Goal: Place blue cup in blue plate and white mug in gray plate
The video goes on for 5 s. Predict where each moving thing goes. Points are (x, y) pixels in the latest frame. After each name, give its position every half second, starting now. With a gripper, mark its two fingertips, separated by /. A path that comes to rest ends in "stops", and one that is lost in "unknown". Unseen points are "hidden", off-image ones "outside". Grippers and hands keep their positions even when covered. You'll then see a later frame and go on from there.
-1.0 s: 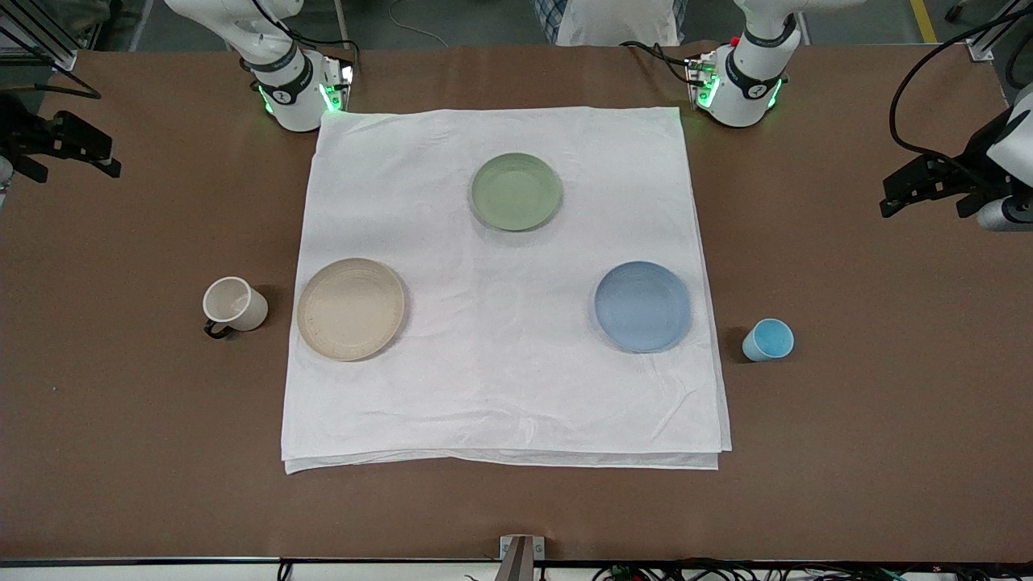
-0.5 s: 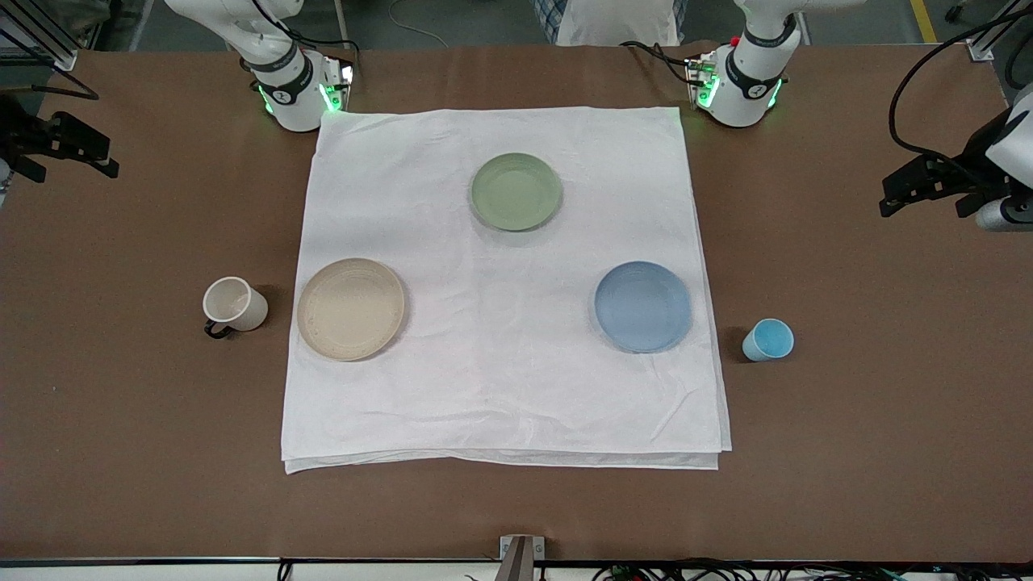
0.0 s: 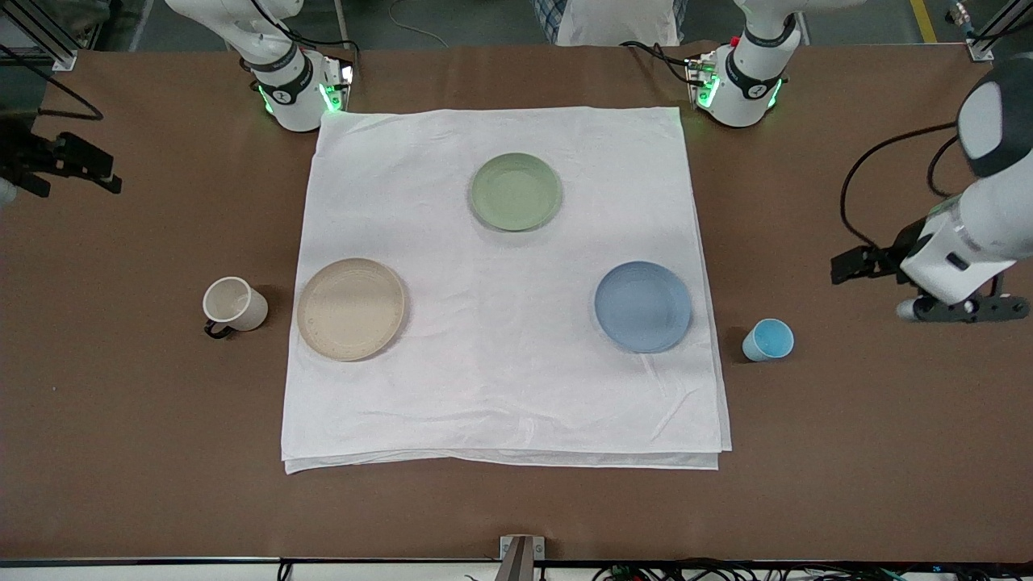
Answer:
blue cup: (768, 341) (768, 341) (768, 341) (766, 341) (721, 333) (650, 311) stops
white mug with black handle: (234, 305) (234, 305) (234, 305) (235, 302) (235, 295) (256, 289) (333, 286) (346, 290) stops
robot's left gripper: (835, 279)/(894, 278) (790, 342)/(837, 339) (777, 344)/(810, 342) (781, 341)/(783, 341) (730, 334)/(732, 333) (659, 306)/(660, 306) (660, 316)/(688, 308) (753, 313)/(807, 298) (873, 237)/(943, 229) (881, 191)/(955, 187) (871, 188)/(943, 185)
robot's right gripper: (53, 193)/(118, 189) (97, 315)/(148, 322) (180, 315)/(216, 332) (202, 314)/(230, 327) (219, 316)/(226, 319) (230, 311)/(238, 314) (331, 308)/(339, 310) (330, 312)/(349, 316) (274, 314)/(319, 320) (119, 275)/(175, 275) (73, 258)/(135, 258)

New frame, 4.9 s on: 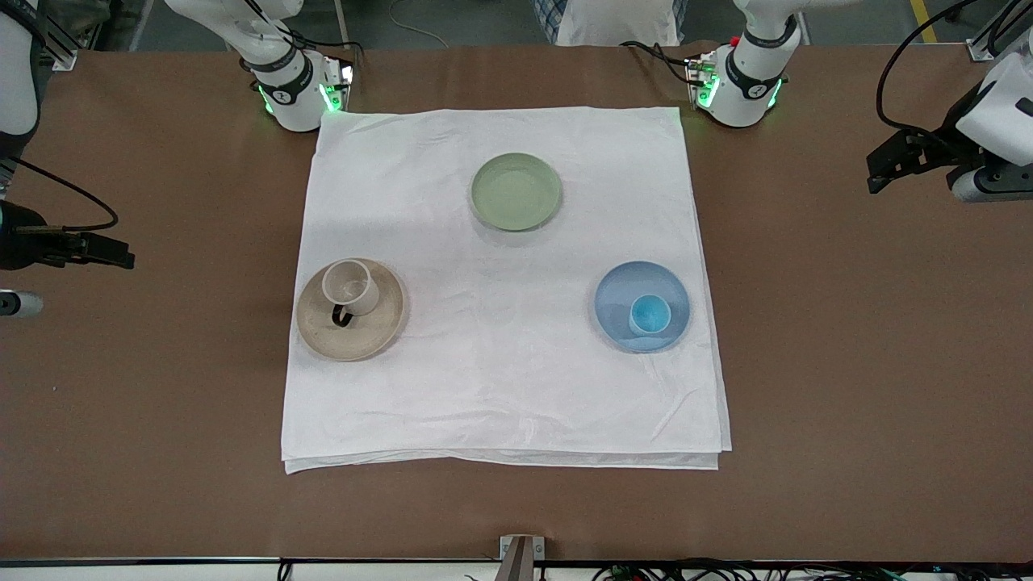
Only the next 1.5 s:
robot's right gripper: (69, 261)/(131, 261) (79, 235)/(141, 234) (85, 197)/(147, 195) (63, 164)/(128, 162)

